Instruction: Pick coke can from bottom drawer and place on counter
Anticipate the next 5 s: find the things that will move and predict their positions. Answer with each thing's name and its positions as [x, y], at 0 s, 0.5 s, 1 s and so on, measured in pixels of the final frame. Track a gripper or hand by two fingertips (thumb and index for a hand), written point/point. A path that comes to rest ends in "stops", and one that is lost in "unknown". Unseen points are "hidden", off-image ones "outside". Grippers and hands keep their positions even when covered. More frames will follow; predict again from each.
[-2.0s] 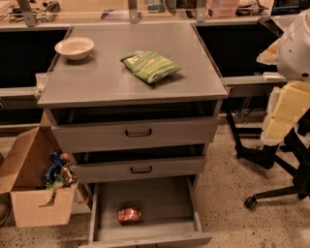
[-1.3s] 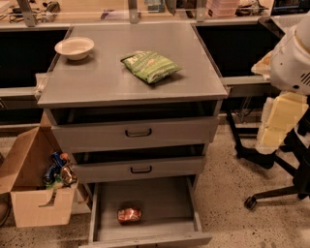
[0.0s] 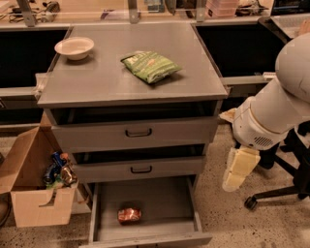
robot gripper: [220, 116]/[228, 189] [199, 141]/[204, 207] [182, 157]/[182, 217] [170, 163]/[166, 217] [165, 169]/[161, 222] [162, 173]/[158, 223] [158, 179]/[155, 225] [152, 185]/[149, 229] [150, 187]/[146, 230] [147, 186]/[142, 227] [139, 187]/[135, 227]
human hand: [308, 23]/[306, 20] [303, 18]/[294, 14] [294, 16]/[285, 12] [297, 19]/[290, 15] [305, 21]/[296, 16] [306, 19]/[298, 14] [307, 20]/[300, 14] [306, 20]/[298, 15] stops

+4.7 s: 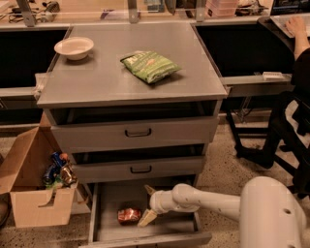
red coke can: [129, 215] [129, 215] [129, 215] [129, 215] [129, 215] [129, 214] [129, 213] [132, 213] [137, 214] [134, 208] [129, 206]
robot gripper: [145, 186]/[139, 226] [137, 188]/[133, 227] [134, 190]/[131, 228] [133, 191]/[131, 229] [133, 192]/[131, 230] [130, 201]/[128, 224] [130, 202]/[129, 222] [133, 202]/[133, 222] [138, 203]/[138, 223] [134, 197]/[135, 217] [129, 193]/[131, 216]

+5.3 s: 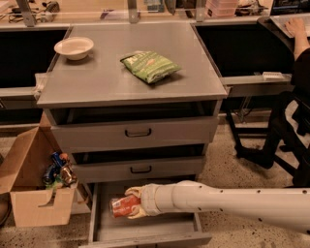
red coke can: [125, 206] [124, 193] [123, 164] [115, 143] [114, 139] [105, 116] [90, 103] [90, 94] [90, 71] [99, 57] [103, 55]
robot gripper: [125, 192]/[128, 217] [124, 179]/[127, 205] [121, 149]/[124, 176] [113, 127]/[117, 156] [112, 124]/[117, 153] [104, 100]/[110, 129] [90, 85]/[97, 115] [90, 78]/[97, 108] [90, 57]/[96, 84] [99, 47]/[98, 70] [103, 46]/[101, 65]
human hand: [303, 22]/[295, 18] [303, 22]/[296, 18] [303, 22]/[296, 18] [304, 22]/[296, 18] [303, 22]/[296, 18] [307, 21]/[300, 17] [308, 29]/[308, 18] stops

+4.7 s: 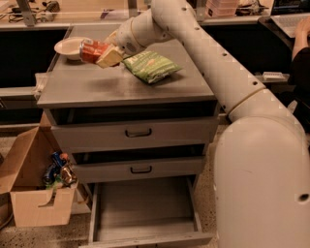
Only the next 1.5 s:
red coke can: [101, 53] [105, 56] [106, 60] [107, 64]
robot gripper: [100, 45]/[99, 65] [104, 47]/[102, 65] [107, 46]/[102, 70] [108, 44]/[101, 75]

